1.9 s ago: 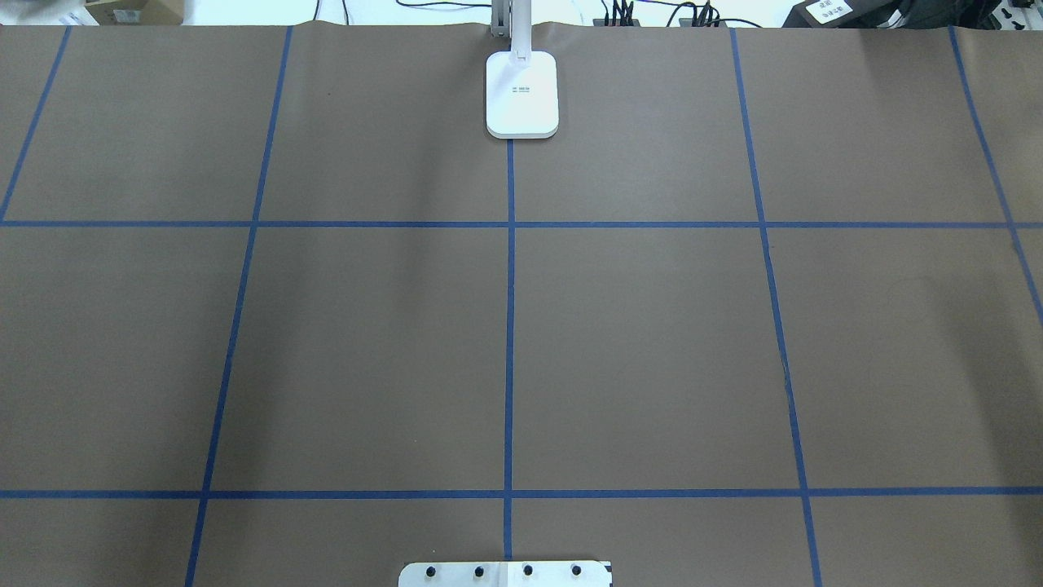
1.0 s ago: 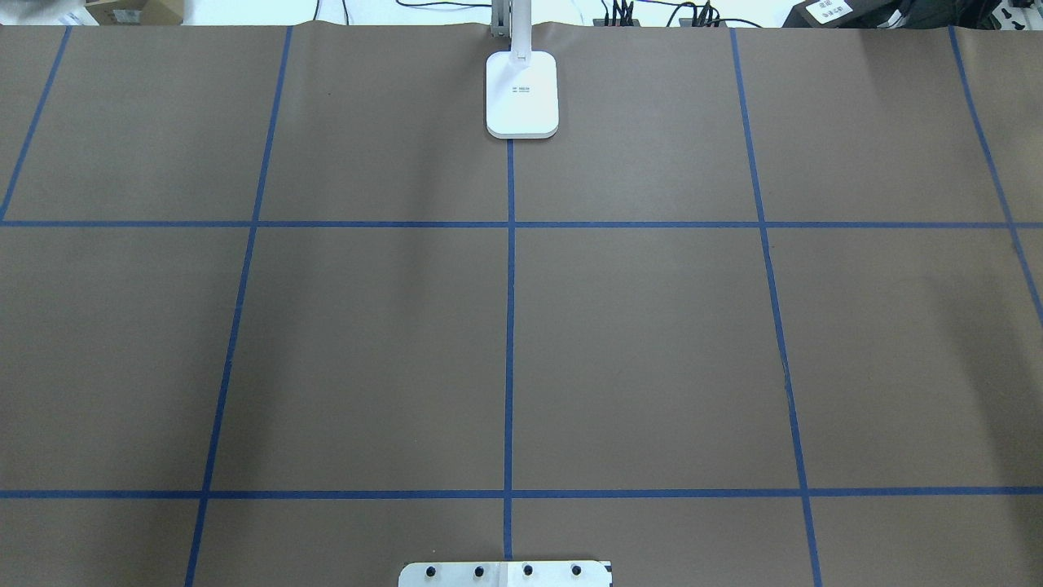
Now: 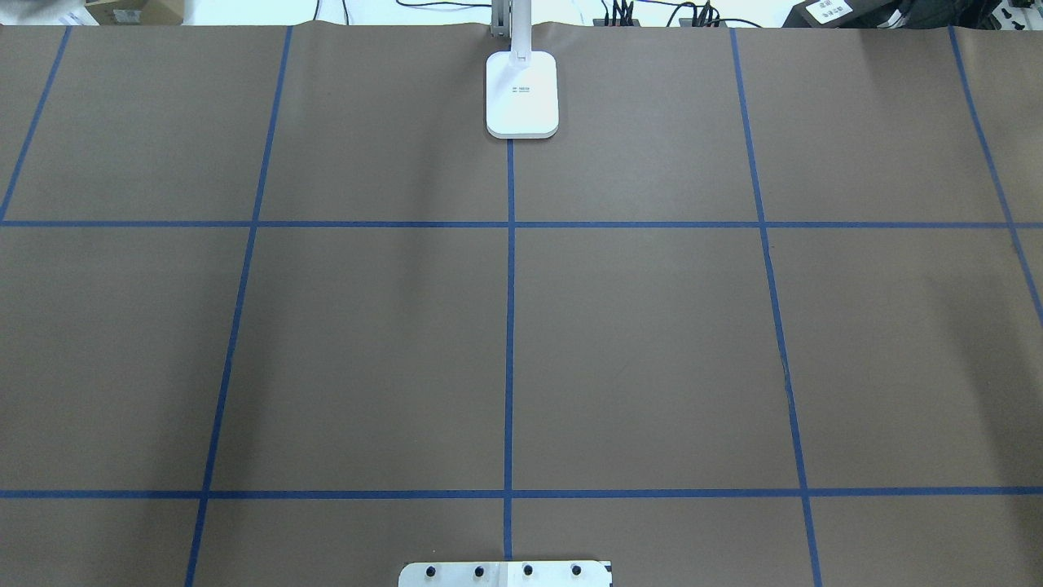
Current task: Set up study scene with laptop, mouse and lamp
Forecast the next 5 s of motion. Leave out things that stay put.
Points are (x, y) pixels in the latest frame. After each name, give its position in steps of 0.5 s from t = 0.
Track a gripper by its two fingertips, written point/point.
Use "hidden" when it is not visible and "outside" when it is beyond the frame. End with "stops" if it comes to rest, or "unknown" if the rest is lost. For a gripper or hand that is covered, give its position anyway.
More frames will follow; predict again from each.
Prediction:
open grey laptop: hidden hidden hidden hidden hidden hidden hidden hidden (20, 297) (36, 258) (118, 219)
robot's left gripper: outside outside outside outside outside outside outside outside outside outside (28, 86)/(30, 82)

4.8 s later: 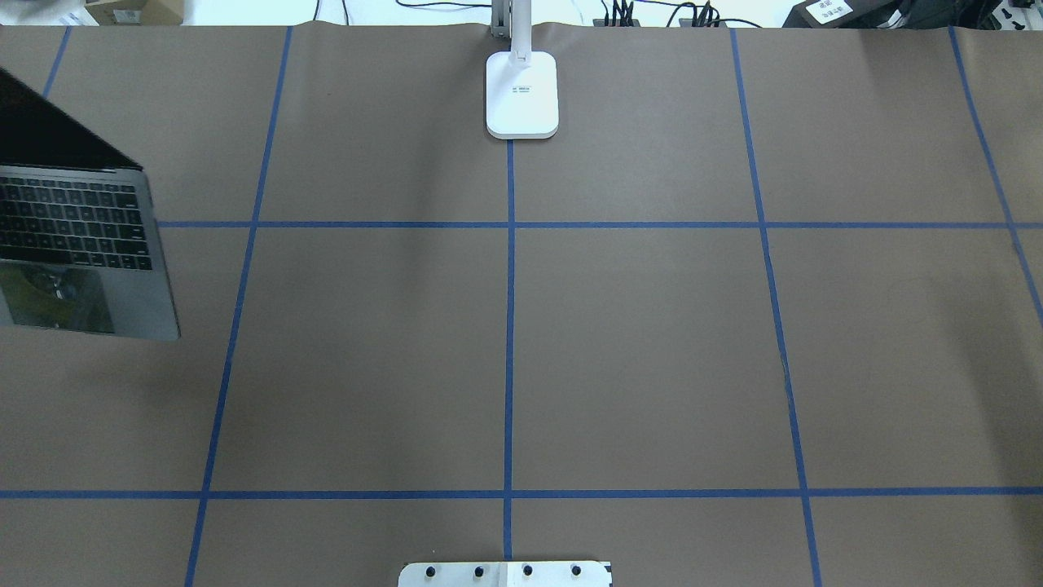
open grey laptop: (52, 222) (191, 216) (299, 216) (372, 218) (390, 218) stops
robot's left gripper: outside (129, 108)/(131, 104) (281, 125)/(282, 122) (355, 122)/(355, 119) (380, 122)/(381, 119) (384, 123)/(385, 120) (388, 132)/(388, 128) (387, 141)/(391, 113) (332, 118)/(346, 54) (164, 130)/(203, 61) outside/(39, 112)

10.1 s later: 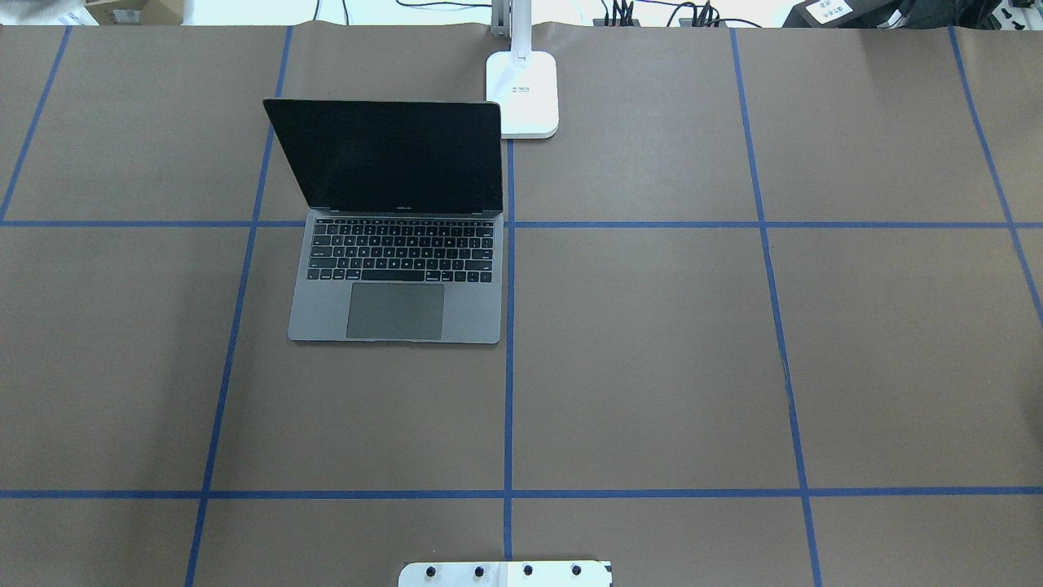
black mouse pad: hidden hidden hidden hidden hidden hidden hidden (968, 357) (861, 322) (754, 287) (659, 301)
robot's right gripper: outside outside outside outside outside outside outside (984, 279)/(984, 279) (880, 242)/(881, 242) (779, 247)/(779, 247) (690, 295)/(690, 295)

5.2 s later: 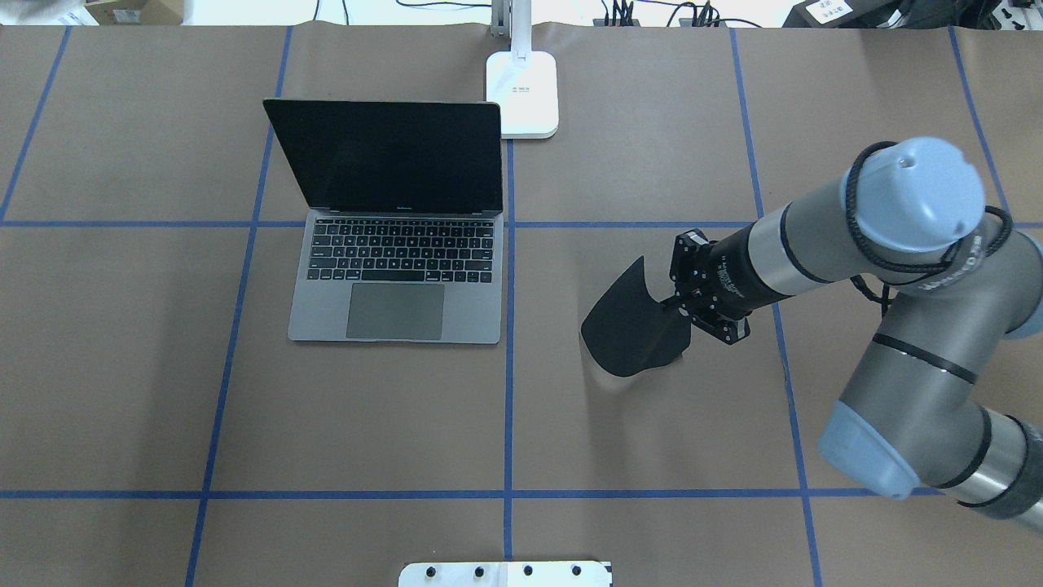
black mouse pad: (632, 324) (614, 318) (619, 285) (601, 266) (589, 269) (591, 267) (596, 262) stops
robot's right gripper: (667, 304)/(668, 304) (632, 276)/(632, 276) (626, 236)/(626, 236) (599, 214)/(599, 215) (580, 224)/(580, 224) (593, 219)/(593, 219) (601, 218)/(601, 219) (601, 192)/(613, 230) (641, 180)/(679, 225) (742, 186)/(796, 215) (892, 214)/(955, 226)

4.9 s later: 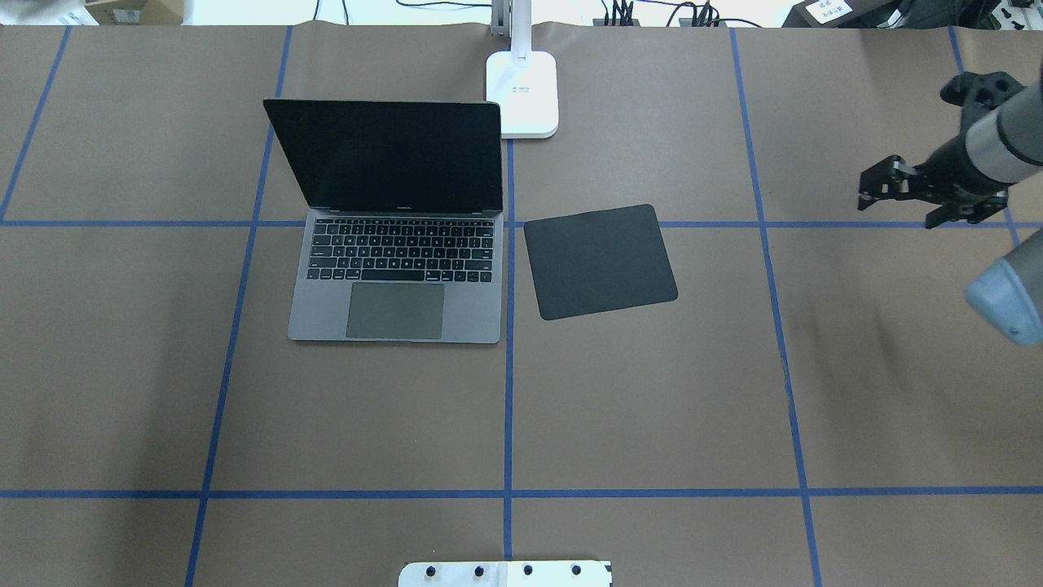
robot's right gripper: (860, 205)/(922, 221) (1003, 254)/outside outside outside stops

